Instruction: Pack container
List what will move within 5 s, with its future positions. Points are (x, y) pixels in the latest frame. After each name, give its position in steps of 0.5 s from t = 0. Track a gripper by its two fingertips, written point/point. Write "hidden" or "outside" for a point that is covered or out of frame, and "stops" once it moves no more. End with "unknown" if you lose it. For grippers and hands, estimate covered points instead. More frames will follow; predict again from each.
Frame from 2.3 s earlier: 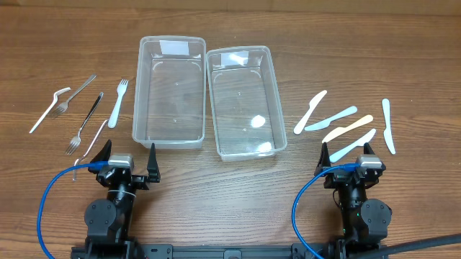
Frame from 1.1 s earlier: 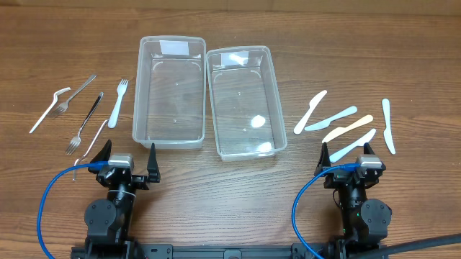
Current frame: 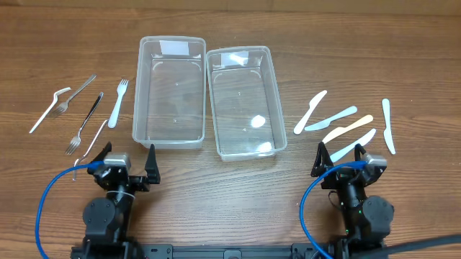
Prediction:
robot's left gripper: (111, 144)/(151, 146) (93, 137)/(138, 135) (100, 129)/(143, 127) stops
robot's right gripper: (321, 144)/(355, 146) (331, 100)/(367, 110) (318, 87)/(349, 104) (298, 97)/(327, 113) (293, 103)/(322, 117) (286, 103)/(315, 116) (289, 104)/(317, 117) (286, 111)/(315, 124) (286, 119)/(306, 127) (288, 119)/(302, 125) (290, 118)/(298, 121)

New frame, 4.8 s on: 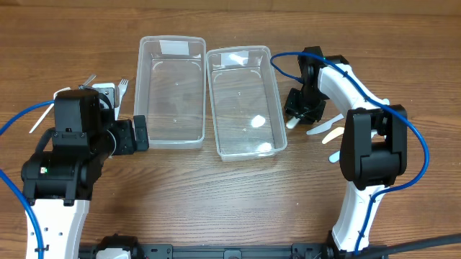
white plastic knife: (305, 109) (300, 107) (298, 106) (299, 105) (314, 59) (286, 87) (259, 115) (248, 126) stops
robot's right gripper: (290, 119)/(299, 122) (291, 118)/(295, 120) (291, 118)/(293, 118) (295, 119)/(296, 119) (308, 74)/(309, 74) (258, 109)/(260, 109) (252, 134)/(258, 131) (264, 98)/(274, 97) (304, 115)/(310, 117) (290, 140)/(295, 141) (289, 141)/(294, 143)

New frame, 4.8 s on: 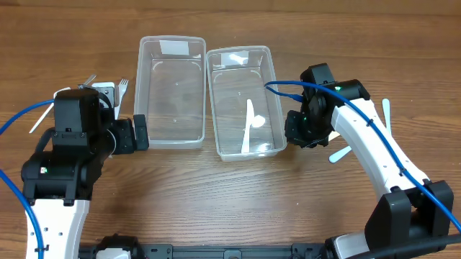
clear plastic container: (246, 102) (245, 102) (244, 102) (240, 101) (240, 99) (240, 96) stops
robot's right gripper: (289, 142)/(294, 143) (288, 141)/(294, 142) (283, 147)/(289, 148) (280, 145)/(285, 146) (284, 169)/(289, 170) (258, 158)/(264, 158) (261, 159)/(264, 159) (296, 123)/(320, 131) (345, 109)/(367, 138) (338, 120)/(356, 148) (331, 136)/(349, 163)

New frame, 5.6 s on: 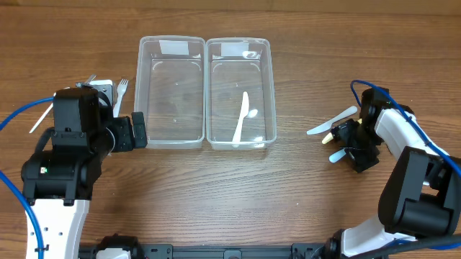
light blue plastic knife: (353, 145) (354, 147) (354, 148) (350, 133) (340, 92) (285, 79) (245, 95) (242, 102) stops
robot's right gripper: (337, 143)/(355, 168) (338, 148)/(353, 169) (339, 155)/(345, 163) (341, 157)/(344, 161) (338, 133)/(342, 136) (267, 93)/(272, 92) (244, 105)/(253, 103) (252, 70)/(274, 71) (375, 55)/(394, 82) (359, 98)/(373, 121) (356, 103)/(367, 125)

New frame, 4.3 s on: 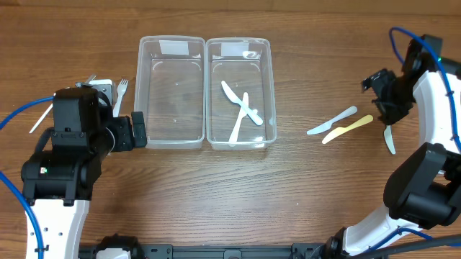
yellow plastic knife: (347, 129) (347, 129) (347, 129) (347, 129) (347, 129) (347, 129) (347, 129) (335, 114) (274, 99) (243, 113) (245, 115)
robot's right gripper: (364, 92)/(379, 116) (355, 103)/(367, 125) (357, 110)/(367, 132) (358, 113)/(368, 134) (358, 118)/(368, 139) (358, 119)/(364, 132) (360, 124)/(362, 127) (364, 109)/(366, 112) (269, 74)/(273, 75) (239, 96)/(247, 95) (264, 33)/(282, 36)

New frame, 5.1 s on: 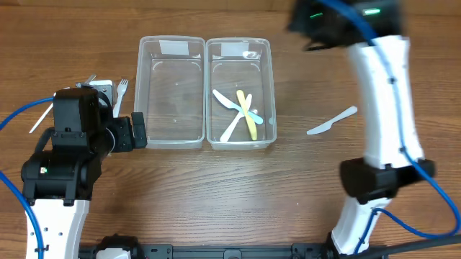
robot's right gripper: (300, 19)/(322, 29) (368, 62)/(383, 84) (343, 101)/(357, 120) (343, 112)/(350, 121) (345, 115)/(348, 118) (343, 67)/(344, 68) (331, 44)/(344, 54) (346, 81)/(359, 94) (329, 113)/(341, 124) (330, 115)/(336, 121) (331, 117)/(334, 119)

